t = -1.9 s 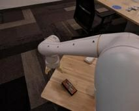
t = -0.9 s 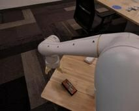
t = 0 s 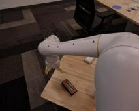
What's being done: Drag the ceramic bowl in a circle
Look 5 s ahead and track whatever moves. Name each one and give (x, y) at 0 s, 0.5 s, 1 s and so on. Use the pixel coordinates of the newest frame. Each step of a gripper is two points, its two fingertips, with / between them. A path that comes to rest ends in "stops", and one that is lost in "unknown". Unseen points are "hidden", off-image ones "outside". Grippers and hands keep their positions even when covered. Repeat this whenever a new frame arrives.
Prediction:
robot's right gripper: (49, 73)/(62, 71) (49, 73)/(62, 71) (49, 73)/(62, 71) (49, 73)/(62, 71) (49, 73)/(62, 71) (54, 68)/(67, 67) (72, 57)/(84, 57) (76, 56)/(89, 55) (81, 55)/(95, 56) (97, 57)/(110, 61) (101, 60)/(113, 65)

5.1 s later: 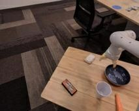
robot's right gripper: (101, 60)/(114, 65) (101, 62)/(113, 68) (97, 62)/(109, 67) (99, 55)/(110, 59) (105, 54)/(116, 58) (119, 57)/(131, 62) (134, 61)/outside (125, 69)/outside (105, 73)/(121, 76) (88, 66)/(101, 65) (82, 57)/(93, 55)

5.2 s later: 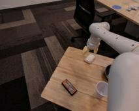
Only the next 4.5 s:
robot's right gripper: (84, 53)/(95, 51) (94, 48)/(105, 48) (99, 46)/(110, 45) (99, 46)/(110, 45) (99, 46)/(110, 45) (99, 46)/(110, 45) (103, 46)/(106, 45) (99, 46)/(111, 45) stops

